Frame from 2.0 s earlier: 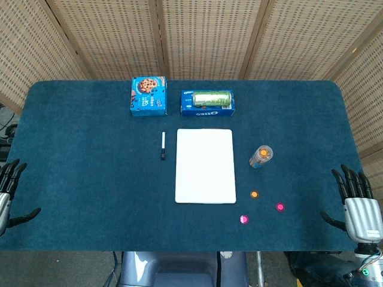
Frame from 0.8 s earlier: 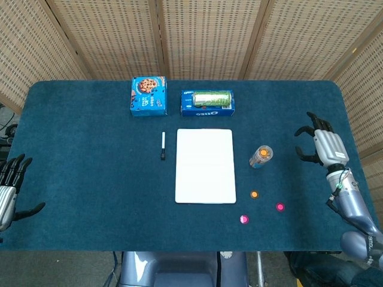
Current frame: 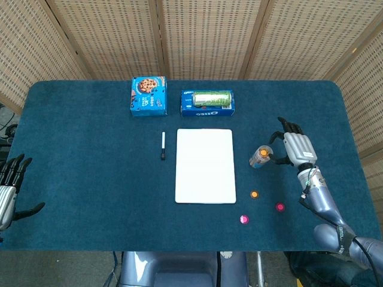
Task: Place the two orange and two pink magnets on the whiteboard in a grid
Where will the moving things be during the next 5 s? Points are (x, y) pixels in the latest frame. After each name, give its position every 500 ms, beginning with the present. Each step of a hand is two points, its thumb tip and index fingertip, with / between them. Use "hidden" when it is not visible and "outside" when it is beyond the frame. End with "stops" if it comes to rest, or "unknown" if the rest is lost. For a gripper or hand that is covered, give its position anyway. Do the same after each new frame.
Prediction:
orange round magnet: (263, 152) (263, 152) (263, 152) (263, 152) (258, 151) (244, 147) (214, 152) (191, 162) (190, 164) stops
left robot hand: (44, 203)/(32, 158) (44, 203)/(31, 158) (44, 203)/(30, 158) (43, 203)/(30, 158) (43, 202)/(29, 157) (43, 202)/(29, 156) (41, 200)/(26, 155) (39, 200)/(24, 155) (42, 202)/(28, 157) (43, 206)/(30, 160) (44, 206)/(31, 160)
right robot hand: (270, 155)/(270, 143) (266, 156)/(267, 145) (263, 157)/(264, 147) (262, 158)/(262, 147) (255, 156)/(256, 146) (241, 153)/(242, 143) (213, 158)/(211, 148) (199, 171)/(195, 156) (219, 183)/(210, 155) (254, 206)/(242, 175) (254, 200)/(250, 182)

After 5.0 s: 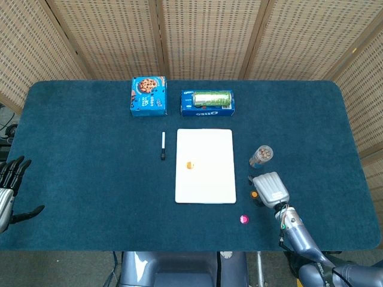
orange round magnet: (254, 194) (254, 194) (254, 194) (254, 194) (254, 194) (255, 195) (245, 190) (217, 175) (214, 166) stops
right robot hand: (254, 200)/(250, 182) (254, 200)/(250, 185) (255, 200)/(251, 188) (256, 199)/(252, 188) (256, 199)/(252, 190) (256, 199)/(253, 190) (248, 195)/(244, 185) (220, 180)/(217, 169) (217, 171)/(213, 159) (226, 180)/(221, 163) (260, 206)/(256, 192)

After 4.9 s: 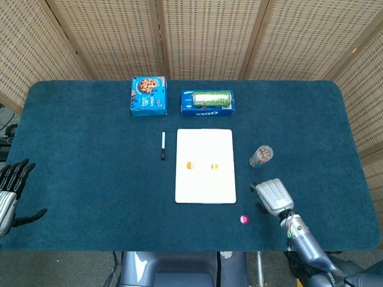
pink round magnet: hidden (280, 207) (280, 207) (280, 207) (280, 207) (280, 207) (280, 208) (265, 201) (228, 185) (192, 183) (190, 181)
right robot hand: (256, 204)/(252, 190) (275, 212)/(271, 199) (279, 213)/(276, 200) (279, 213)/(276, 201) (279, 212)/(276, 201) (280, 212)/(278, 202) (281, 213)/(278, 203) (266, 206)/(263, 195) (229, 190)/(226, 179) (193, 189)/(189, 177) (200, 191)/(192, 171)

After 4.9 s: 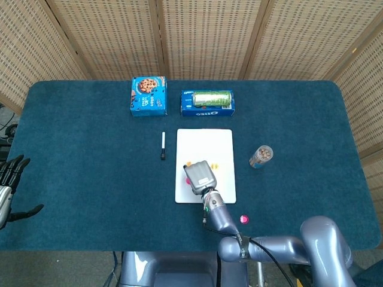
pink round magnet: (244, 219) (244, 219) (244, 219) (244, 219) (244, 219) (244, 219) (244, 221) (241, 219) (230, 199) (214, 184) (215, 182)
left robot hand: (43, 205)/(30, 159) (45, 207)/(33, 160) (48, 207)/(38, 161) (49, 208)/(39, 162) (49, 207)/(39, 162) (49, 207)/(39, 162) (50, 207)/(40, 162) (49, 207)/(39, 162) (48, 207)/(38, 161) stops
right robot hand: (193, 189)/(185, 169) (229, 199)/(220, 180) (250, 221)/(241, 204) (247, 225)/(242, 213) (246, 225)/(241, 213) (247, 225)/(242, 214) (247, 225)/(242, 215) (244, 224)/(240, 213) (232, 204)/(229, 193) (215, 189)/(213, 179) (217, 188)/(215, 178)

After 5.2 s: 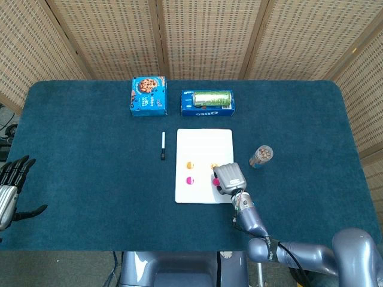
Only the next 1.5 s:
right robot hand: (218, 187)/(216, 177) (219, 187)/(217, 176) (218, 187)/(214, 174) (224, 184)/(219, 170)

